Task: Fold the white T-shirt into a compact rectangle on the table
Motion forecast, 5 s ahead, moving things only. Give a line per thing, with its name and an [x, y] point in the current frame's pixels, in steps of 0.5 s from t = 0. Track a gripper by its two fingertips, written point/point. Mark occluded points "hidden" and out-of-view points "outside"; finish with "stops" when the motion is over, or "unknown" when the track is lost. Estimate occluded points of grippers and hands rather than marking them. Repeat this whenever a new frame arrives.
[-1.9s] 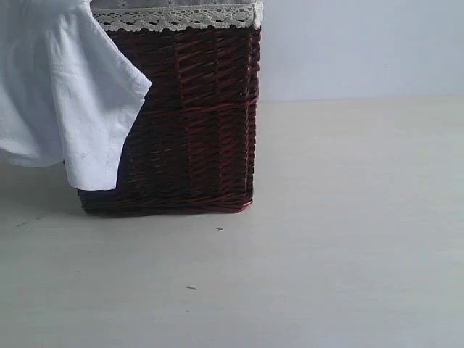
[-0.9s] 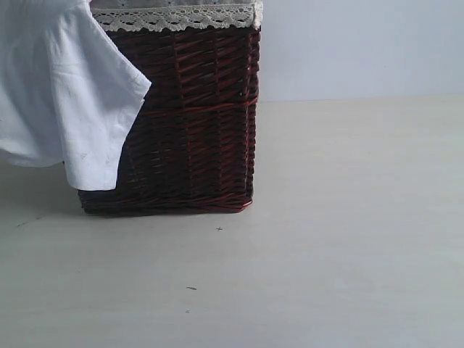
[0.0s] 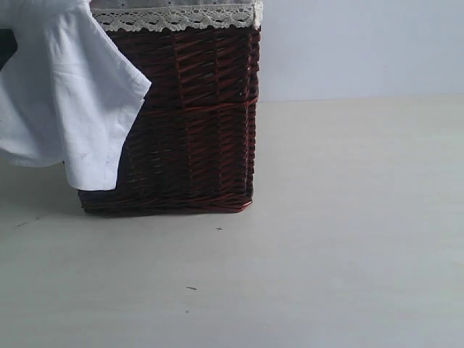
white T-shirt with red lettering: [64, 86] [61, 83] [48, 71] hidden hidden hidden [52, 173] [90, 190] [159, 231] [222, 254] [278, 254]
robot's left gripper: outside/[34, 33] outside/[57, 72] [14, 25]/[17, 25] outside outside outside outside [67, 17]/[69, 18] [189, 239]/[190, 243] [346, 53]/[350, 57] outside

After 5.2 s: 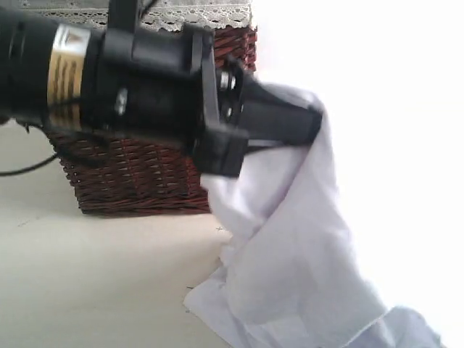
white T-shirt with red lettering: [297, 254] [285, 270] [272, 286] [272, 286] [272, 286] [272, 286] [272, 286] [272, 286] [272, 286] [281, 275] [291, 260]
robot's left gripper: [364, 127]/[368, 129] [216, 142]/[252, 156] [209, 174]/[235, 204] [198, 181]/[198, 181] outside outside outside outside outside outside [118, 249]/[134, 293]
robot's right gripper: outside outside outside outside outside outside outside [327, 273]/[330, 260] [313, 311]/[326, 279] [328, 180]/[329, 179] [335, 157]/[335, 156]

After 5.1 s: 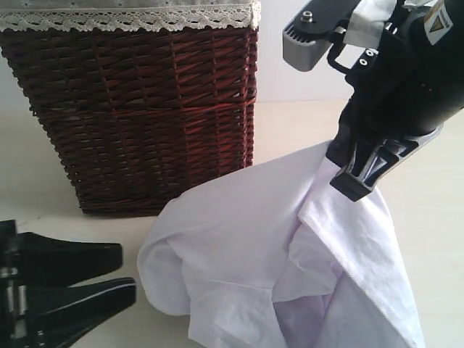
white T-shirt with red lettering: [294, 257] [294, 257] [294, 254] [295, 240] [263, 178] [221, 156] [191, 169] [146, 198] [50, 273] [22, 275] [21, 276]
robot's left gripper: [145, 253]/[161, 294] [271, 280]/[301, 329] [242, 269]/[247, 275] [224, 229]/[225, 231] [70, 40]/[72, 41] outside stops
robot's right gripper: [335, 157]/[335, 156] [334, 158]/[335, 157] [334, 159]/[334, 158] [357, 163]/[357, 162] [399, 71]/[400, 70] outside outside outside outside outside/[95, 294] outside

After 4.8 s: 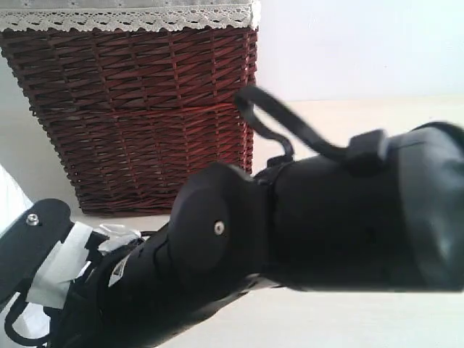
white T-shirt with red lettering: [18, 276] [25, 276] [22, 283] [29, 283] [29, 276] [29, 276] [99, 252] [157, 244] [177, 264] [185, 277] [185, 277]
robot's left gripper: outside outside outside outside outside outside outside outside outside outside/[17, 142] [67, 240]/[98, 258]
robot's right gripper: outside/[61, 343] outside [33, 317]/[33, 316] [145, 244]/[145, 244] outside outside [135, 201]/[136, 200] [260, 77]/[262, 76] [368, 158]/[370, 156] [338, 199]/[367, 174] [311, 290]/[328, 255]

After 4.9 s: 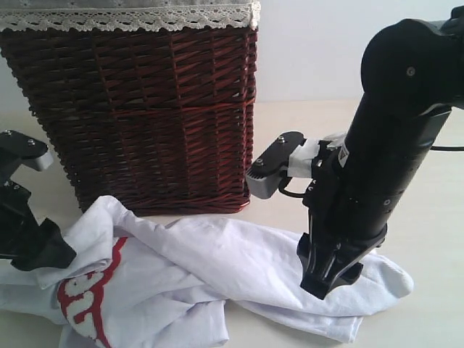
white T-shirt with red lettering: [185, 277] [185, 276] [159, 260] [155, 257] [154, 255] [154, 254] [161, 232] [145, 239] [119, 258] [110, 254] [102, 268]
robot's left gripper: [62, 239]/[93, 260] [79, 243]/[80, 243] outside outside outside outside outside outside outside outside outside
robot's right gripper: [310, 292]/[327, 258] [313, 285]/[331, 251] [311, 287]/[328, 250] [224, 278]/[241, 237] [158, 275]/[179, 233] [174, 252]/[176, 250] [176, 212]/[177, 211] [111, 128]/[112, 126] outside [36, 143]/[38, 141] [148, 222]/[154, 210]

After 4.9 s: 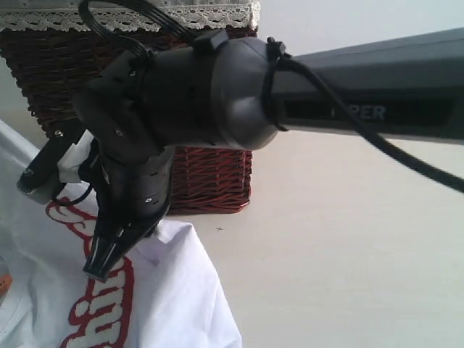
white T-shirt with red lettering: [102, 268] [105, 265] [108, 265] stops
dark wicker basket with lace trim: [142, 103] [142, 103] [142, 103] [155, 97] [177, 87] [190, 81] stops
robot's left gripper: outside outside/[26, 162] [33, 170]/[66, 181] [83, 103]/[90, 105] [109, 96]/[110, 96] [88, 76]/[91, 77] [64, 204]/[82, 222] [92, 192]/[119, 220] [102, 189]/[103, 189] [96, 182]/[109, 195] [103, 209]/[116, 222]
robot's right gripper: [134, 232]/[137, 226] [167, 201]/[173, 189] [187, 202]/[205, 167] [179, 163]/[201, 121] [214, 111]/[215, 111] [205, 112]/[210, 107] [218, 88]/[220, 85] [256, 101]/[257, 101] [255, 93]/[256, 93] [253, 88]/[254, 88] [258, 103]/[258, 102]

